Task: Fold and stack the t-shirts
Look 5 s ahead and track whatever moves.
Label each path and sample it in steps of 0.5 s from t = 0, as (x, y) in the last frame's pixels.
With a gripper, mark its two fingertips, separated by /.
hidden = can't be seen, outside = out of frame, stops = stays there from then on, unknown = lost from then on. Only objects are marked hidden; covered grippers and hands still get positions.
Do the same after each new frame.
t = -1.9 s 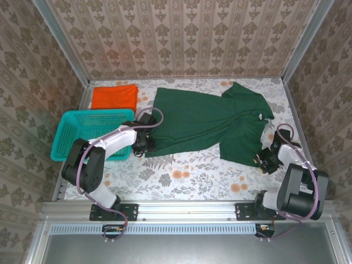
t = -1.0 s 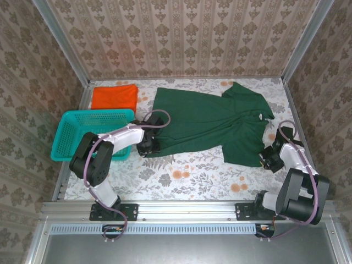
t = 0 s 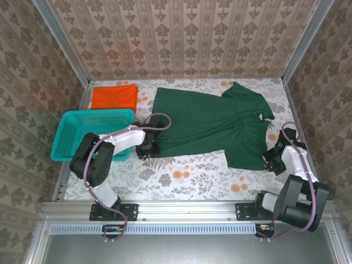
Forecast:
dark green t-shirt: (214, 125) (214, 126) (214, 129) (215, 134) (217, 136) (216, 134) (215, 128) (215, 123) stops
robot's left gripper: (145, 157)/(152, 157) (149, 156)/(149, 156) (153, 166)/(153, 166) (150, 170)/(150, 170) (148, 170)/(148, 170) (149, 162)/(149, 162) (155, 137)/(155, 137) (150, 130)/(153, 130) (142, 127)/(150, 126) (161, 139)/(168, 139) (150, 148)/(157, 147)
robot's right gripper: (267, 167)/(267, 167) (267, 165)/(267, 165) (261, 159)/(261, 159) (263, 176)/(263, 177) (268, 171)/(269, 172) (266, 152)/(266, 152) (259, 119)/(259, 120) (251, 109)/(253, 110) (266, 110)/(273, 117) (255, 147)/(258, 150) (261, 153)/(266, 160)

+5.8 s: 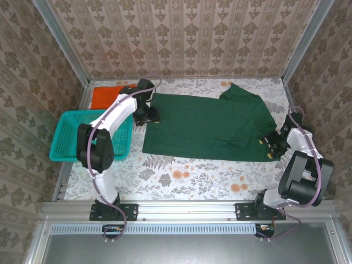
dark green t-shirt: (213, 126) (213, 126) (213, 126) (213, 126) (213, 125) (213, 125) (213, 124) (213, 124) (210, 133) (207, 138) (206, 139)
robot's left gripper: (145, 125)/(156, 122) (148, 131)/(158, 130) (150, 129)/(157, 127) (152, 131)/(156, 130) (149, 131)/(149, 131) (146, 121)/(147, 121) (139, 122)/(146, 123) (157, 146)/(164, 147) (150, 159)/(158, 160) (143, 167)/(156, 169) (148, 158)/(160, 160)
robot's right gripper: (262, 144)/(268, 154) (258, 145)/(264, 154) (258, 145)/(264, 154) (258, 145)/(264, 153) (260, 149)/(265, 155) (260, 148)/(265, 154) (262, 142)/(268, 151) (260, 145)/(265, 152) (264, 152)/(270, 160) (268, 147)/(275, 156) (242, 147)/(249, 153)

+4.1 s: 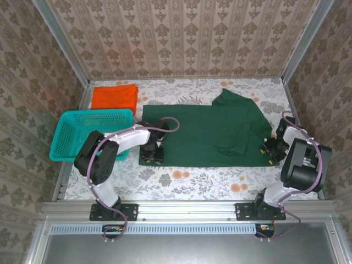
dark green t-shirt: (209, 134) (206, 138) (206, 139) (206, 139) (206, 139) (206, 139) (206, 139) (205, 140) (205, 140) (207, 141) (213, 146)
robot's left gripper: (150, 161)/(157, 163) (145, 162)/(158, 164) (148, 159)/(160, 161) (147, 160)/(158, 163) (140, 163)/(151, 167) (139, 163)/(150, 168) (139, 164)/(150, 168) (137, 165)/(148, 170) (141, 162)/(153, 167) (142, 169)/(154, 173) (145, 167)/(158, 172)
robot's right gripper: (264, 154)/(270, 161) (264, 144)/(271, 153) (241, 147)/(248, 154) (240, 150)/(243, 154) (238, 146)/(240, 148) (230, 136)/(232, 137) (220, 130)/(222, 131) (216, 127)/(225, 132) (249, 148)/(255, 154) (257, 157)/(261, 164) (267, 161)/(271, 173)

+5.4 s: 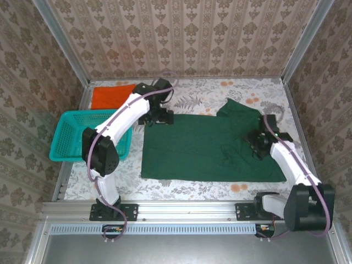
robot's left gripper: (147, 124)/(167, 123) (146, 114)/(158, 110) (141, 113)/(154, 109) (140, 116)/(152, 113) (142, 119)/(152, 117) (142, 119)/(151, 117) (144, 118)/(150, 117) (144, 118)/(150, 117) (147, 119)/(155, 117) (187, 107)/(193, 103) (184, 121)/(191, 117)
robot's right gripper: (247, 139)/(256, 150) (233, 136)/(241, 141) (237, 102)/(241, 106) (229, 102)/(234, 105) (226, 103)/(231, 107) (226, 105)/(230, 107) (228, 106)/(229, 106) (233, 101)/(233, 102) (242, 104)/(243, 104) (245, 104)/(246, 105) (239, 91)/(246, 96)

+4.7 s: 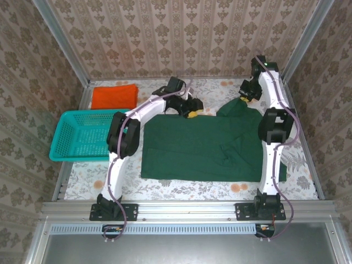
robot's left gripper: (196, 114)/(203, 110) (183, 118)/(191, 113) (198, 111)/(204, 107) (180, 117)/(189, 113) (147, 114)/(158, 110) (144, 115)/(154, 112) (145, 118)/(153, 116) (145, 118)/(153, 115) (145, 114)/(153, 112) (146, 117)/(152, 115) (149, 116)/(149, 116)
robot's right gripper: (243, 99)/(244, 100) (241, 91)/(249, 97) (235, 99)/(245, 104) (248, 91)/(258, 97) (248, 111)/(262, 117) (237, 114)/(244, 120) (235, 102)/(242, 107) (230, 99)/(238, 104) stops

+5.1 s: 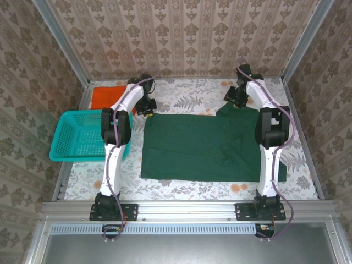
dark green t-shirt: (213, 146) (213, 146) (213, 146) (213, 146) (213, 147) (212, 149) (212, 152) (213, 154) (213, 155) (213, 155) (212, 149)
robot's left gripper: (149, 116)/(149, 116) (149, 116)/(149, 116) (150, 116)/(150, 116) (151, 116)/(151, 116) (150, 115)/(150, 115) (147, 119)/(147, 119) (145, 124)/(145, 124) (142, 133)/(142, 133) (136, 134)/(144, 133) (156, 131)/(162, 131) (154, 130)/(160, 130)
robot's right gripper: (227, 101)/(234, 105) (228, 104)/(234, 107) (230, 103)/(231, 103) (234, 107)/(234, 107) (251, 113)/(251, 113) (257, 118)/(258, 118) (263, 125)/(264, 125) (264, 140)/(265, 140) (270, 149)/(278, 158) (261, 139)/(265, 144) (259, 127)/(264, 133)

